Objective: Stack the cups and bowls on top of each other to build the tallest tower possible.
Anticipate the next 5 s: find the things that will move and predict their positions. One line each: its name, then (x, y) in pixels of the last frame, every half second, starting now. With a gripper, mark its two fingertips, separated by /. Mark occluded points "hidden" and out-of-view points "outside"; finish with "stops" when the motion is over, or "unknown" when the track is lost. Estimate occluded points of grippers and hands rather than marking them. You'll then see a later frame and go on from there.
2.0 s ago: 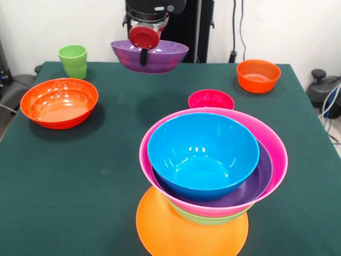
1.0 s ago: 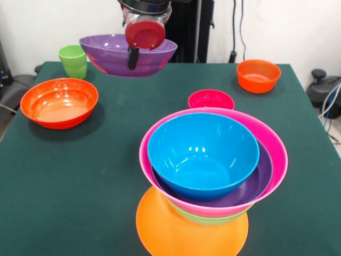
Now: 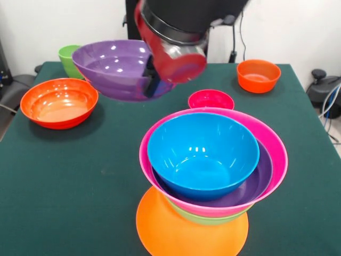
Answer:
light purple bowl: (126, 70) (140, 67) (125, 34) (93, 7) (68, 11) (66, 32) (81, 53) (95, 56) (99, 58) (116, 67) (138, 76)
gripper: (144, 92)/(144, 92) (173, 103)/(173, 103) (147, 54)/(147, 54) (107, 19)/(107, 19) (75, 26)/(75, 26) (78, 54)/(78, 54) (107, 78)/(107, 78) (124, 81)/(124, 81) (129, 83)/(129, 83) (146, 96)/(146, 96) (183, 111)/(183, 111)

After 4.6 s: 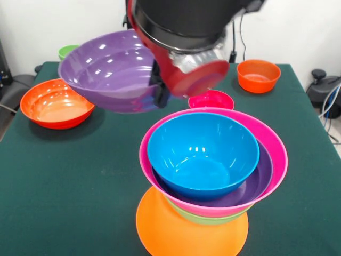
light purple bowl: (123, 71) (145, 78) (152, 81) (148, 82) (156, 86) (179, 99) (200, 112) (213, 121) (208, 123) (203, 125) (206, 144)
gripper: (156, 102)/(156, 102) (191, 114)/(191, 114) (187, 116)/(187, 116) (177, 116)/(177, 116) (190, 124)/(190, 124) (210, 137)/(210, 137) (235, 150)/(235, 150) (246, 161)/(246, 161) (237, 163)/(237, 163) (231, 163)/(231, 163) (241, 179)/(231, 152)

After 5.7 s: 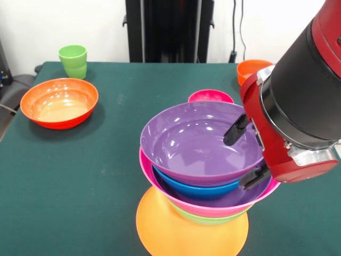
gripper: (242, 182)/(230, 149) (240, 172)/(229, 139) (259, 133)/(247, 102) (290, 115)/(278, 89) (295, 109)/(284, 87) (275, 97)/(267, 77) (255, 86)/(249, 69) (243, 84)/(238, 69) (217, 86)/(214, 73) (194, 86)/(191, 73) (178, 89)/(176, 77)

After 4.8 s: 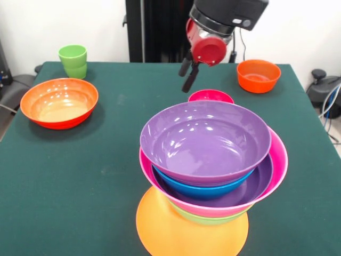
gripper: (182, 88)/(180, 76) (174, 90)/(172, 78) (173, 89)/(170, 77) (182, 87)/(177, 75) (192, 91)/(187, 78) (201, 97)/(195, 85) (203, 99)/(197, 87) (189, 96)/(183, 84) (173, 94)/(168, 82) (188, 93)/(182, 82) (210, 96)/(203, 84)

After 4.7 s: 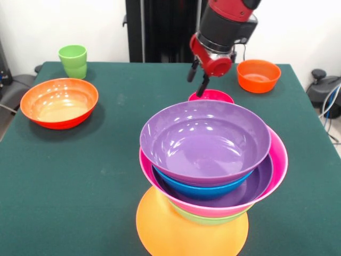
small orange bowl: (258, 76) (258, 76) (258, 76) (258, 76) (258, 76) (259, 76) (260, 77) (260, 78) (249, 72) (232, 52) (221, 37)
gripper: (198, 94)/(191, 83) (218, 96)/(210, 85) (236, 99)/(229, 88) (250, 93)/(243, 83) (263, 90)/(257, 80) (276, 97)/(268, 88) (277, 100)/(270, 91) (271, 94)/(271, 94) (257, 88)/(257, 88) (235, 68)/(235, 68) (226, 56)/(226, 56)

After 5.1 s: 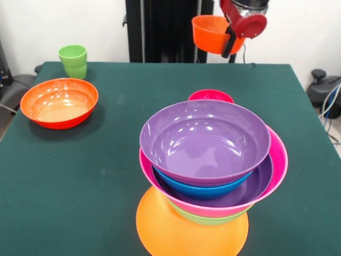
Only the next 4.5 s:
small orange bowl: (220, 35) (208, 18) (209, 0) (192, 11) (161, 55) (156, 87) (177, 100) (208, 106) (236, 118) (236, 125)
gripper: (223, 55)/(223, 55) (213, 41)/(213, 41) (218, 23)/(218, 23) (200, 38)/(200, 38) (165, 95)/(165, 95) (165, 129)/(165, 129) (190, 140)/(190, 140) (216, 143)/(216, 143) (255, 157)/(255, 157) (261, 162)/(261, 162)

